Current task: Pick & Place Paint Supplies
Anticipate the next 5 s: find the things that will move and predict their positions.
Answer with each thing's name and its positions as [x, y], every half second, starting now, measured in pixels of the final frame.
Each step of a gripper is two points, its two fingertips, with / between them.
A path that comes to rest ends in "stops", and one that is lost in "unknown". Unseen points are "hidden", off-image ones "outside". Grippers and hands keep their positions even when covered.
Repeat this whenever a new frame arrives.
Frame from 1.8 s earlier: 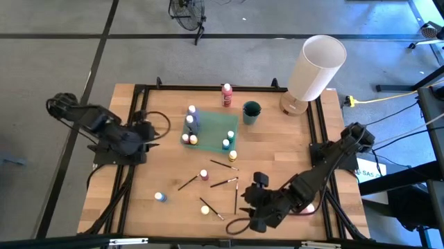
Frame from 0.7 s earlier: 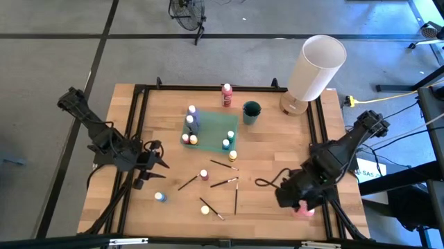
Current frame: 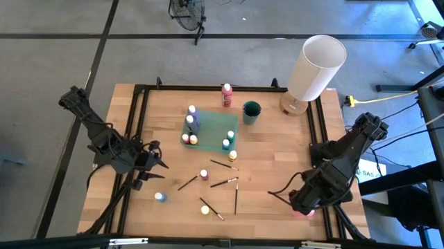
robot's left gripper: [168, 169]/[165, 177] [173, 160]/[172, 168] [177, 172]/[174, 181] [177, 171]/[174, 180] [177, 174]/[173, 182] [177, 174]/[173, 183] [177, 175]/[174, 183] [179, 177]/[176, 186] stops
robot's right gripper: [311, 208]/[326, 206] [305, 211]/[322, 208] [304, 209]/[318, 205] [302, 208]/[315, 205] [303, 210]/[316, 207] [302, 212]/[314, 209] [302, 212]/[314, 209] [304, 213]/[311, 210] [307, 213]/[313, 211] [296, 206]/[301, 204] [271, 194]/[275, 190]

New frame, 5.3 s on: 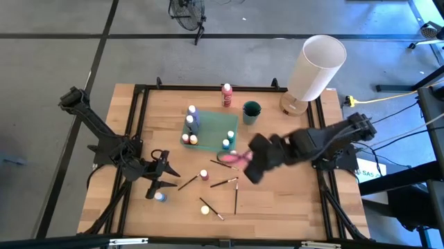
pink paint bottle: [236, 158] [225, 140] [221, 124] [225, 115] hidden hidden [231, 119] [230, 119] [227, 120] stops
robot's right gripper: [249, 164]/[253, 160] [232, 130]/[236, 125] [234, 125]/[238, 121] [233, 119]/[236, 115] [235, 117]/[238, 114] [234, 118]/[238, 115] [234, 118]/[238, 115] [233, 118]/[238, 115] [226, 117]/[233, 114] stops

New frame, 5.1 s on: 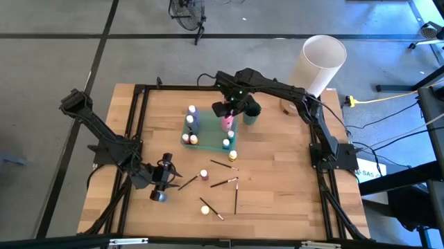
robot's right gripper: [226, 119]/[233, 117] [223, 118]/[229, 116] [224, 120]/[231, 118] [221, 115]/[228, 113] [227, 133]/[234, 130] [234, 174]/[237, 166] [242, 185]/[242, 176] [240, 184]/[239, 176] [235, 182]/[234, 176] [236, 180]/[234, 175] [239, 180]/[237, 175]

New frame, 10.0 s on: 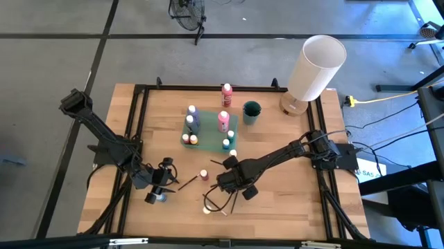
thick dark paintbrush: [224, 182] [223, 184] [223, 184] [223, 183] [220, 182] [217, 180] [214, 178] [204, 185] [200, 182] [198, 178] [198, 176]
robot's left gripper: [179, 184]/[175, 192] [179, 184]/[175, 192] [179, 184]/[175, 192] [179, 184]/[175, 192] [178, 184]/[175, 192] [182, 192]/[178, 200] [182, 197]/[176, 205] [183, 198]/[176, 206] [189, 188]/[185, 196] [193, 183]/[189, 190] [196, 177]/[193, 184]
robot's right gripper: [239, 181]/[236, 177] [238, 181]/[237, 179] [237, 179]/[237, 179] [238, 180]/[238, 180] [242, 181]/[242, 181] [243, 174]/[243, 174] [229, 166]/[229, 166] [215, 171]/[215, 171] [212, 170]/[212, 170] [211, 163]/[211, 163] [210, 162]/[210, 162]

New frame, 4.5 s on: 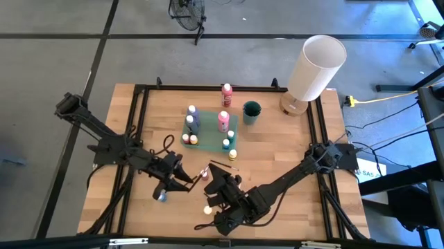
thick dark paintbrush: [198, 178] [198, 176] [197, 174] [197, 173] [196, 174] [194, 174] [191, 167] [188, 167] [187, 171] stops
robot's left gripper: [193, 183]/[189, 190] [196, 177]/[193, 184] [199, 179]/[196, 187] [199, 182]/[197, 187] [198, 181]/[198, 182] [197, 182]/[197, 182] [195, 167]/[195, 167] [190, 167]/[191, 168] [190, 170]/[190, 171] stops
robot's right gripper: [211, 163]/[211, 163] [210, 162]/[210, 162] [209, 158]/[209, 158] [209, 158]/[209, 158] [205, 160]/[205, 160] [211, 167]/[211, 167] [211, 169]/[212, 167] [194, 170]/[196, 166] [189, 179]/[194, 168] [182, 185]/[186, 173] [184, 177]/[189, 167]

